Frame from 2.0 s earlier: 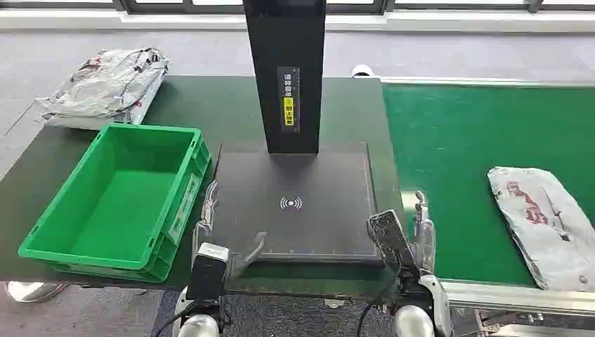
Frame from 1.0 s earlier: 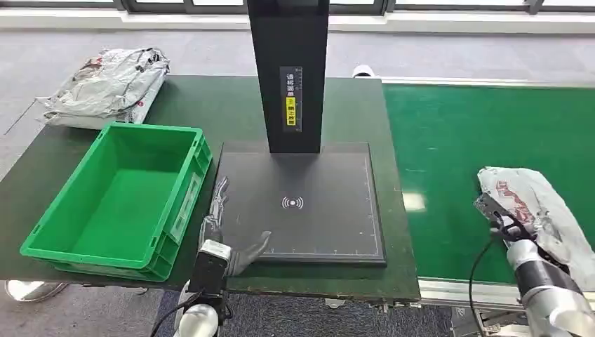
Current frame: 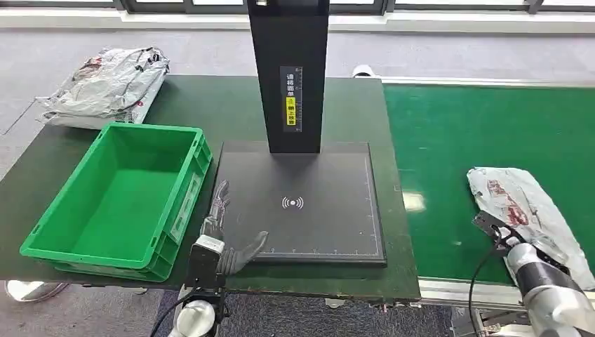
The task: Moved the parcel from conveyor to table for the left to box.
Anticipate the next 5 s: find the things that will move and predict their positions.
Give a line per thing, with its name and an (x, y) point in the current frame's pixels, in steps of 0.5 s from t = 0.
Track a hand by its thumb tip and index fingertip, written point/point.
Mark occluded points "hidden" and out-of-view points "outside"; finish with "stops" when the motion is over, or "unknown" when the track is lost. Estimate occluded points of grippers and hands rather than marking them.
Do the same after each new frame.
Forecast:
white mailer bag with red print: (528, 225) (522, 225) (515, 223) (506, 221) (495, 187) (483, 132) (405, 112) (319, 152) (296, 172) (291, 187) (285, 202)
left robot hand: (265, 233)/(227, 182) (261, 231)/(222, 182) (259, 231)/(221, 182) (259, 230)/(221, 182) (253, 231)/(213, 184) (243, 233)/(199, 188) (237, 239)/(191, 194) (240, 238)/(194, 193) (244, 240)/(199, 194) (247, 242)/(204, 195) (251, 245)/(208, 197)
right robot hand: (499, 233)/(539, 230) (496, 235)/(535, 232) (490, 240)/(528, 237) (488, 236)/(522, 234) (482, 206)/(509, 202) (473, 158)/(491, 151) (407, 152)/(412, 133) (330, 198)/(343, 183) (323, 198)/(339, 175) (333, 188)/(351, 152) (344, 177)/(363, 130)

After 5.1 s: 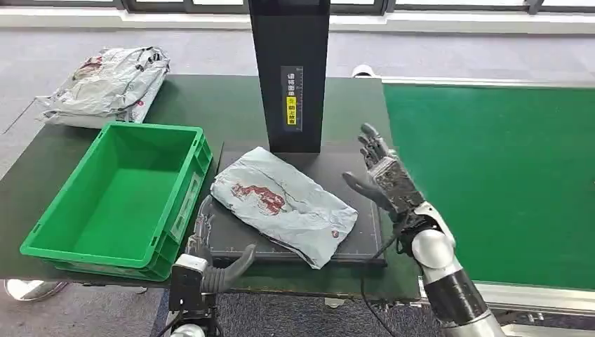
white mailer bag with red print: (284, 205) (284, 205) (283, 205) (281, 205) (280, 204) (272, 191) (244, 137) (178, 88) (154, 108) (129, 128) (119, 140)
white mailer bag with red print: hidden (594, 184) (593, 189) (592, 199) (591, 206) (590, 210) (589, 214) (588, 217) (586, 219) (584, 222) (581, 223)
left robot hand: (252, 246)/(209, 197) (270, 252)/(246, 199) (291, 260)/(306, 213) (291, 257)/(312, 229) (285, 247)/(303, 226) (265, 220)/(283, 201) (230, 139)/(231, 100) (170, 54)/(149, 20) (127, 41)/(100, 14) (84, 27)/(50, 8) (51, 17)/(11, 3)
right robot hand: (346, 175)/(365, 126) (363, 193)/(382, 134) (354, 221)/(366, 165) (352, 233)/(362, 176) (353, 236)/(362, 179) (352, 225)/(362, 172) (357, 226)/(370, 175) (359, 229)/(372, 178) (360, 232)/(374, 181) (361, 236)/(376, 184) (362, 238)/(377, 187)

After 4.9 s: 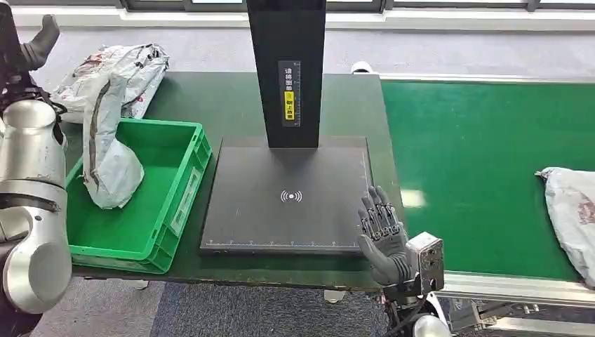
white mailer bag with red print: (110, 144) (148, 136) (163, 142) stops
white mailer bag with red print: (582, 223) (578, 223) (574, 223) (572, 223) (569, 222) (565, 222) (561, 223) (526, 206) (491, 188) (448, 149) (380, 119)
left robot hand: (50, 17)/(11, 3) (52, 14)/(10, 4) (110, 64)/(77, 44) (204, 169)/(187, 121) (224, 223)/(210, 164) (228, 243)/(213, 184) (221, 241)/(204, 188) (212, 241)/(190, 191) (203, 241)/(177, 193) (200, 236)/(172, 190) (203, 233)/(175, 187)
right robot hand: (362, 238)/(377, 187) (361, 239)/(377, 188) (406, 228)/(438, 190) (487, 215)/(539, 200) (516, 226)/(560, 221) (526, 235)/(565, 231) (525, 242)/(561, 235) (504, 219)/(528, 207) (483, 196)/(496, 179) (467, 149)/(472, 128) (394, 96)/(400, 84)

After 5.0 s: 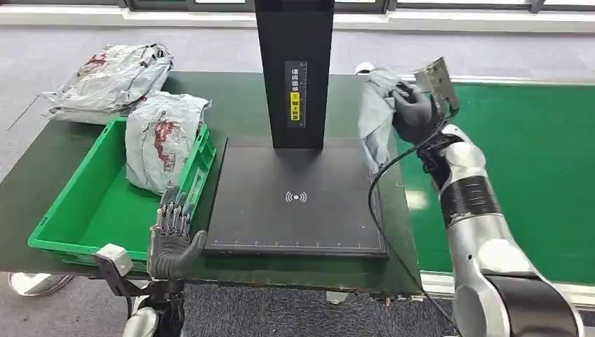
white mailer bag with red print: (380, 119) (316, 156) (320, 171) (321, 174) (321, 174) (321, 174) (318, 172) (317, 171) (316, 175) (315, 180) (314, 186)
left robot hand: (203, 233)/(175, 187) (205, 231)/(180, 184) (207, 236)/(184, 189) (205, 242)/(183, 195) (246, 233)/(212, 176) (286, 251)/(284, 197) (280, 225)/(279, 180) (273, 199)/(272, 157) (275, 194)/(275, 158) (283, 203)/(284, 177) (291, 212)/(293, 195)
right robot hand: (394, 96)/(400, 84) (297, 172)/(300, 154) (295, 172)/(294, 141) (337, 159)/(334, 101) (358, 203)/(369, 145) (336, 218)/(348, 168) (332, 219)/(343, 172) (332, 221)/(342, 175) (332, 224)/(341, 177) (331, 227)/(340, 178) (331, 230)/(338, 179)

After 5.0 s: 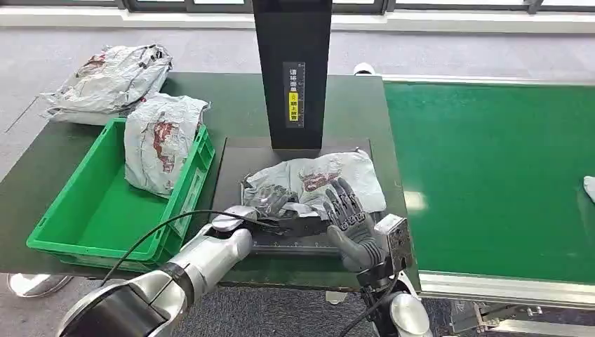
white mailer bag with red print: (314, 186) (299, 133) (244, 84) (166, 99) (151, 135) (136, 172) (127, 194) stops
white mailer bag with red and black print: (592, 190) (591, 193) (590, 197) (589, 201) (588, 203) (587, 205) (585, 208) (583, 211) (581, 213) (579, 214) (578, 216)
left robot hand: (291, 212)/(293, 195) (265, 139)/(257, 119) (195, 86)/(182, 60) (121, 114)/(101, 92) (98, 160)/(70, 130) (74, 207)/(40, 169) (54, 225)/(23, 189) (87, 190)/(75, 167) (165, 181)/(152, 157) (192, 207)/(176, 171) (219, 234)/(200, 185)
right robot hand: (331, 230)/(338, 179) (353, 222)/(365, 177) (372, 226)/(388, 182) (381, 236)/(398, 190) (387, 240)/(405, 196) (393, 244)/(411, 202) (397, 246)/(415, 205) (397, 235)/(420, 199) (413, 222)/(446, 196) (464, 222)/(498, 203) (514, 222)/(550, 210)

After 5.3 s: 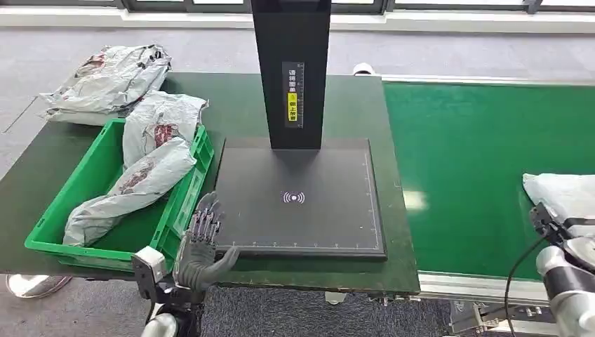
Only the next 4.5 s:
white mailer bag with red and black print: (576, 217) (573, 218) (568, 219) (560, 218) (552, 217) (529, 183) (495, 129) (462, 74) (395, 111) (342, 140)
left robot hand: (235, 249)/(214, 194) (233, 252)/(213, 203) (231, 253)/(211, 211) (225, 252)/(205, 212) (220, 251)/(199, 213) (224, 250)/(202, 212) (233, 250)/(211, 210) (243, 250)/(220, 209) (242, 245)/(219, 191) (241, 241)/(218, 177)
right robot hand: (544, 222)/(581, 214) (544, 228)/(581, 221) (542, 231)/(577, 225) (528, 225)/(555, 215) (515, 219)/(534, 204) (493, 174)/(509, 157) (467, 103)/(482, 86) (440, 33)/(456, 14) (376, 69)/(387, 53) (325, 99)/(332, 84)

